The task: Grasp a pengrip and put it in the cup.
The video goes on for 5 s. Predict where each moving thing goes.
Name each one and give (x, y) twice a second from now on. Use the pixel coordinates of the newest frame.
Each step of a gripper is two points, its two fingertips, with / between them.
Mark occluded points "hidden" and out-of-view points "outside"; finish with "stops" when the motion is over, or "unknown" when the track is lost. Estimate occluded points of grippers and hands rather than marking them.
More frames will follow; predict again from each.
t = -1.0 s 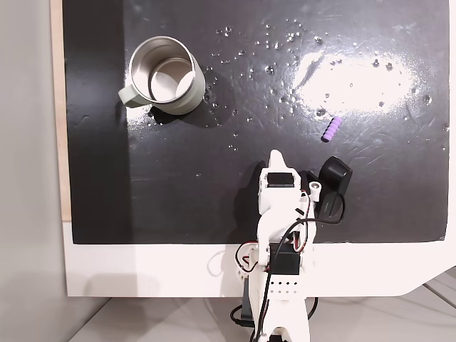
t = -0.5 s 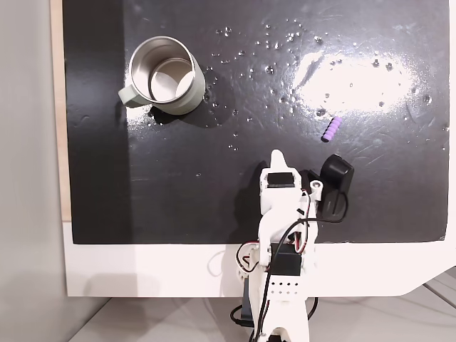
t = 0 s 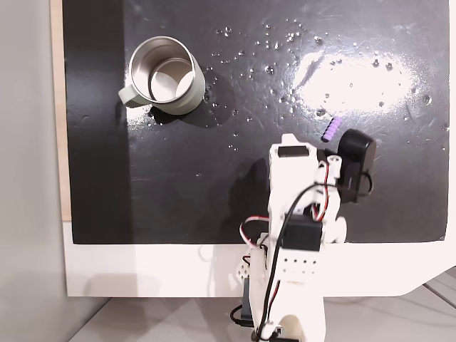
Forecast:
purple pen grip: (332, 129) hidden hidden (332, 129) (332, 129) hidden hidden (333, 128) (306, 109) hidden hidden
gripper: (290, 143)/(290, 143) (317, 136)/(316, 132) (342, 150)/(334, 132) (355, 152)/(340, 133) (355, 142)/(335, 121) (334, 133)/(312, 115) (335, 133)/(323, 123) (336, 131)/(336, 131) (319, 104)/(319, 103) (228, 133)/(227, 132) (178, 110)/(177, 109)

